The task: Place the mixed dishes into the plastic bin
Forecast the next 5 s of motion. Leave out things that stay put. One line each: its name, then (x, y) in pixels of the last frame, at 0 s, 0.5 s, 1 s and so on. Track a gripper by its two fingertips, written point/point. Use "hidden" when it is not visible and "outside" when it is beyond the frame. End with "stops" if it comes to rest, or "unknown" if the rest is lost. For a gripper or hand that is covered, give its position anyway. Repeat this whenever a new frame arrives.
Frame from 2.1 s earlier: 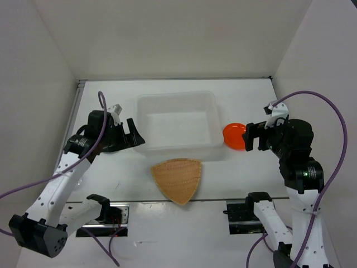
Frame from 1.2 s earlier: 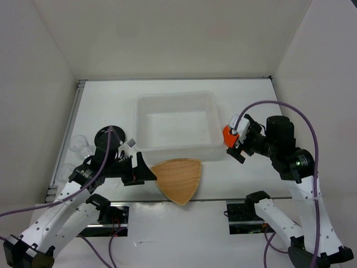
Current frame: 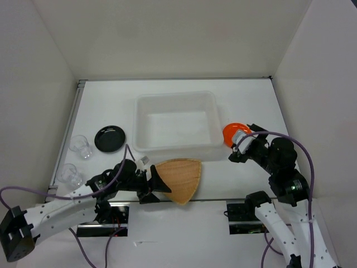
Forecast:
triangular wicker tray: (177, 179) (177, 179) (177, 179) (177, 179) (178, 179) (178, 179) (184, 180) (177, 174) (182, 160) (182, 115) (188, 111)
robot's left gripper: (160, 200)/(171, 190) (157, 199)/(161, 185) (152, 203)/(162, 188) (156, 199)/(167, 184) (160, 197)/(174, 185) (162, 193)/(174, 184) (167, 186)/(167, 185) (160, 180)/(161, 180) (161, 168)/(161, 168) (170, 120)/(170, 120) (179, 119)/(179, 119)
robot's right gripper: (232, 143)/(245, 124) (236, 141)/(251, 123) (240, 143)/(256, 125) (243, 145)/(260, 127) (243, 146)/(260, 128) (245, 148)/(262, 131) (247, 149)/(264, 132) (245, 151)/(264, 135) (250, 149)/(273, 138) (247, 146)/(271, 138) (246, 146)/(270, 138)

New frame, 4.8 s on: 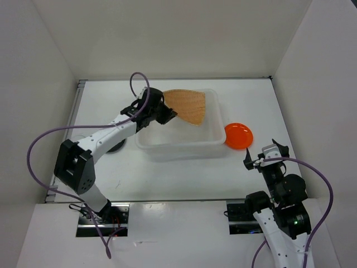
triangular wicker tray: (186, 106) (191, 118) (190, 124) stops
orange plate: (238, 136) (238, 136) (238, 136) (238, 136) (238, 136) (238, 136) (238, 136) (236, 136) (229, 135) (257, 123) (214, 114)
robot's left gripper: (176, 114)/(176, 113) (183, 124)/(183, 124) (182, 137)/(191, 123) (177, 109)/(192, 97) (137, 111)/(155, 104) (128, 133)/(149, 128) (127, 139)/(147, 135) (125, 143)/(144, 136) (123, 148)/(142, 140) (122, 150)/(141, 142) (120, 150)/(139, 142)
robot's right gripper: (247, 146)/(271, 137) (245, 146)/(268, 137) (243, 147)/(265, 138) (239, 141)/(261, 132) (236, 113)/(255, 109) (250, 124)/(264, 127) (250, 131)/(264, 136) (242, 130)/(253, 135) (240, 134)/(240, 134) (272, 121)/(272, 121) (221, 91)/(221, 91)

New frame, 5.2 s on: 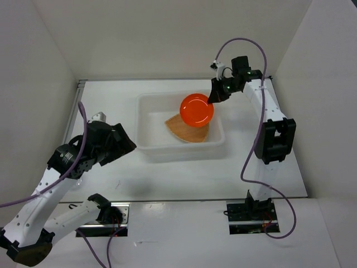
orange plate: (196, 110) (196, 117) (195, 123) stops
black plate: hidden hidden (110, 139) (110, 139) (110, 139) (110, 139) (110, 139) (113, 136) (120, 130) (145, 93) (186, 93)
robot's left gripper: (116, 154)/(135, 145) (108, 166)/(126, 153) (116, 175)/(130, 160) (121, 167)/(126, 149) (116, 165)/(114, 147) (116, 160)/(113, 143) (119, 153)/(117, 137) (119, 147)/(118, 146) (117, 140)/(117, 140) (122, 85)/(122, 85) (181, 102)/(181, 102)
robot's right gripper: (208, 101)/(208, 101) (201, 113)/(201, 113) (208, 100)/(220, 94) (234, 139)/(247, 137) (240, 136)/(254, 135) (240, 136)/(255, 135) (241, 136)/(255, 135) stops

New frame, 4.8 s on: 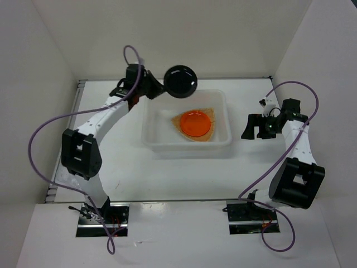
black plate: (180, 82) (195, 109) (196, 121) stops
clear cup: hidden (81, 147) (81, 147) hidden (81, 147) (81, 147) (81, 144) (81, 140) (80, 139) (84, 136) (134, 83)
robot's left gripper: (167, 89)/(167, 89) (182, 113)/(182, 113) (180, 122)/(187, 120) (133, 89)/(153, 83) (87, 139)/(106, 130) (78, 149)/(95, 138) (83, 147)/(91, 142) (77, 138)/(92, 129) (76, 134)/(91, 127) (88, 131)/(88, 131) (129, 58)/(129, 58)
robot's right gripper: (242, 136)/(256, 136) (244, 136)/(258, 135) (249, 135)/(264, 136) (249, 136)/(263, 137) (248, 137)/(262, 139) stops

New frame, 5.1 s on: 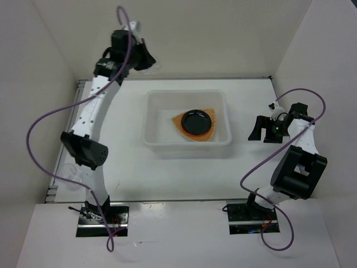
clear cup: (150, 66) (157, 104) (160, 114) stops
clear cup: (70, 175) (70, 175) (70, 175) (70, 175) (70, 175) (70, 175) hidden (80, 167) (113, 104) (152, 111) (156, 120)
robot's left gripper: (154, 61)/(154, 61) (164, 101)/(164, 101) (167, 111)/(168, 111) (142, 92)/(162, 90) (84, 157)/(98, 142) (70, 173)/(77, 154) (72, 174)/(79, 157) (79, 158)/(79, 157) (116, 95)/(117, 95) (165, 109)/(167, 109) (164, 119)/(165, 119)

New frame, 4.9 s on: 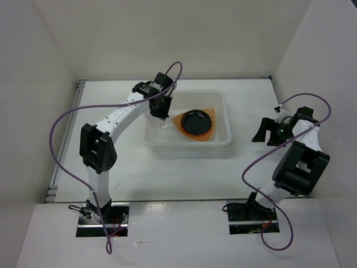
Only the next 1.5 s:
clear cup: (156, 118) (158, 126) stops
robot's left gripper: (163, 118)/(164, 119) (165, 126)/(166, 126) (165, 124)/(171, 126) (137, 85)/(159, 85)

